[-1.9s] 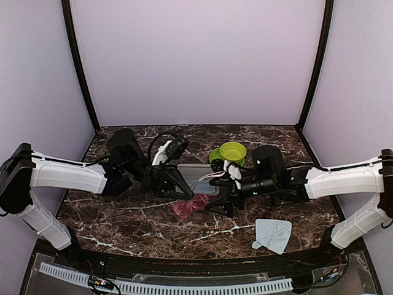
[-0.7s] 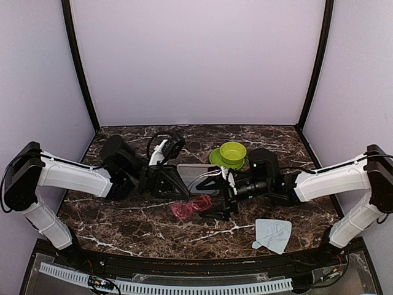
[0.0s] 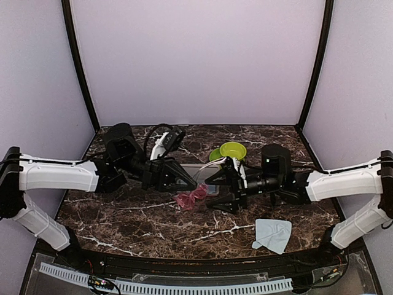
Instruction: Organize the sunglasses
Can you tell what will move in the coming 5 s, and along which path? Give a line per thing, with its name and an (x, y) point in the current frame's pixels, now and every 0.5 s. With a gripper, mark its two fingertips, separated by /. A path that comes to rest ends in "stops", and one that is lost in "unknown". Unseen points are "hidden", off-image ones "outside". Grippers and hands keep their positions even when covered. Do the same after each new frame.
pink sunglasses: (193, 192) (191, 180) (192, 186) (190, 195) (186, 202) (182, 209) (179, 216) stops
robot's left gripper: (196, 186)/(194, 186) (203, 169)/(203, 169) (199, 168)/(200, 169) (202, 190)/(203, 190) (200, 202)/(202, 203) (198, 216)/(202, 218) (194, 201)/(207, 211) (177, 194)/(181, 213) (170, 204)/(167, 223) (174, 201)/(169, 218) (174, 205)/(169, 220)
robot's right gripper: (208, 206)/(206, 183) (207, 191)/(214, 174) (201, 190)/(213, 178) (209, 195)/(223, 186) (215, 202)/(228, 194) (220, 199)/(233, 192) (220, 203)/(233, 195) (224, 200)/(238, 192) stops

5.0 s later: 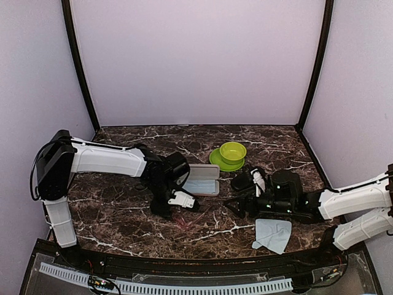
pink sunglasses: (180, 216) (182, 215) (185, 215) (193, 214) (196, 212) stops
robot's left gripper: (174, 205)/(169, 220) (175, 207)/(172, 217) (178, 209)/(176, 219) (186, 205)/(187, 216) (191, 198)/(193, 212) (174, 182)/(183, 197) (169, 187)/(181, 195) (170, 193)/(182, 198) (169, 192)/(182, 197) stops
robot's right gripper: (225, 203)/(237, 194) (225, 203)/(237, 195) (224, 204)/(237, 198) (225, 204)/(238, 198) (223, 199)/(237, 195) (225, 199)/(240, 195) (220, 206)/(233, 205) (211, 204)/(224, 205) (211, 197)/(223, 199) (211, 196)/(223, 198) (217, 191)/(228, 193)

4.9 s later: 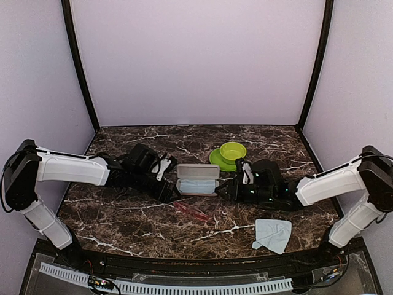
robot's right gripper: (216, 190)/(226, 192) (215, 199)/(228, 202) (212, 200)/(224, 203) (211, 200)/(223, 203) (211, 198)/(223, 201) (211, 197)/(222, 200) (212, 188)/(223, 191) (218, 172)/(229, 174) (220, 175)/(233, 176) (223, 178)/(231, 180) (221, 182)/(230, 183)

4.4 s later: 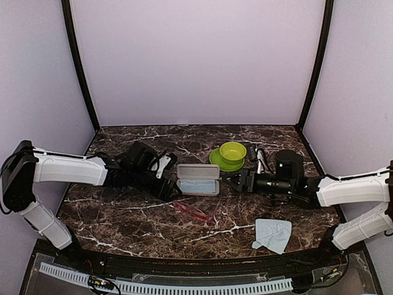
robot's right gripper: (223, 178)/(231, 179) (222, 181)/(230, 182) (221, 183)/(230, 184) (219, 183)/(232, 185) (222, 184)/(230, 185) (226, 184)/(226, 184) (220, 184)/(233, 186) (217, 196)/(230, 200) (211, 195)/(224, 199) (213, 197)/(218, 200) (214, 195)/(218, 197)

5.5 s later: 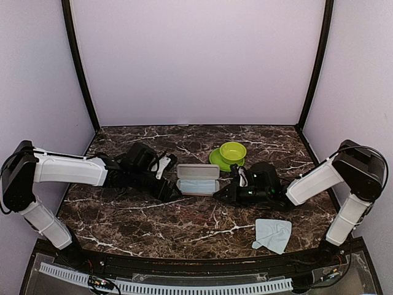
pink sunglasses: (195, 212) (196, 212) (202, 211) (209, 204) (211, 203) stops
robot's left gripper: (168, 189)/(181, 195) (168, 189)/(181, 195) (168, 181)/(180, 187) (175, 171)/(185, 177) (192, 185)/(201, 190) (192, 191)/(204, 197) (190, 198)/(203, 207) (191, 199)/(203, 208) (193, 204)/(202, 212) stops
robot's right gripper: (214, 196)/(217, 197) (216, 194)/(216, 194) (219, 188)/(220, 188) (225, 175)/(226, 175) (228, 175)/(228, 174) (228, 173)/(229, 173) (229, 172)/(229, 172) (229, 172)/(230, 171) (229, 172)/(230, 171) (229, 172)/(229, 172) (223, 176)/(230, 173)

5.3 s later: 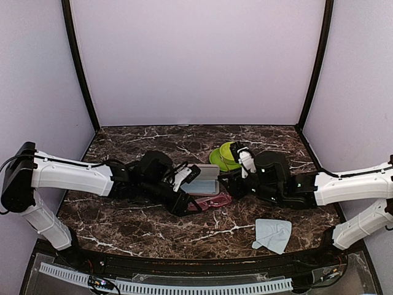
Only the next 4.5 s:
pink sunglasses: (210, 200) (208, 200) (206, 201) (205, 202) (205, 198) (205, 194) (204, 194) (203, 198) (201, 200) (200, 202)
robot's left gripper: (193, 205)/(200, 210) (193, 204)/(200, 210) (193, 204)/(200, 209) (192, 203)/(200, 209) (192, 202)/(199, 208) (185, 198)/(191, 199) (186, 201)/(190, 198) (187, 204)/(190, 200) (187, 206)/(191, 203) (188, 208)/(191, 204)
robot's right gripper: (218, 178)/(227, 174) (211, 185)/(221, 179) (206, 193)/(216, 187) (203, 201)/(212, 194) (206, 198)/(217, 190) (218, 196)/(231, 183) (211, 204)/(222, 185) (204, 206)/(211, 188) (202, 205)/(206, 191) (203, 206)/(206, 194)

